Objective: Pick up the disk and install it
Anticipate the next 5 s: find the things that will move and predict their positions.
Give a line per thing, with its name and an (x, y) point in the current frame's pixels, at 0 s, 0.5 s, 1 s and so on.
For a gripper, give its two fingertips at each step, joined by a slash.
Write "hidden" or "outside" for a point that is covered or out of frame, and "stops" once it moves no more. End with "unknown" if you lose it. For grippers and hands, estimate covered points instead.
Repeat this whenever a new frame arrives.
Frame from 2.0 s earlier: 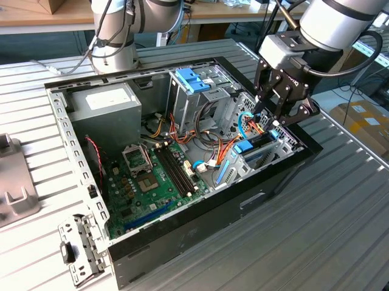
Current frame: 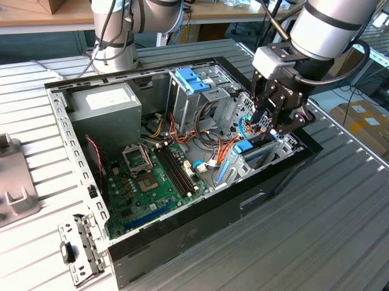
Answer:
gripper: (257, 122)/(268, 136) (257, 125)/(269, 139) (257, 125)/(269, 139) (261, 131)/(264, 134) stops

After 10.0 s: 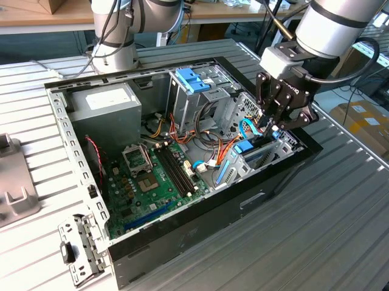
gripper: (264, 125)/(270, 132) (265, 124)/(271, 131) (268, 127)/(268, 127) (266, 130)/(267, 130) (264, 133)/(264, 133) (263, 136)/(263, 136) (264, 135)/(265, 135) (268, 131)/(268, 131) (274, 127)/(274, 127) (279, 123)/(279, 124) (284, 120)/(284, 121)

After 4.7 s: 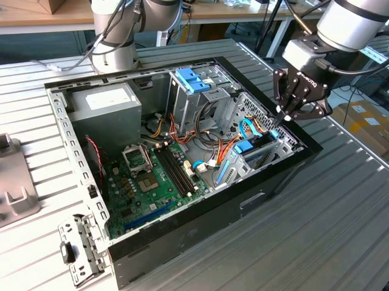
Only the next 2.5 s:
gripper: (281, 122)/(282, 122) (286, 119)/(286, 120) (291, 117)/(291, 117) (294, 114)/(294, 114) (296, 111)/(296, 111) (298, 107)/(299, 108)

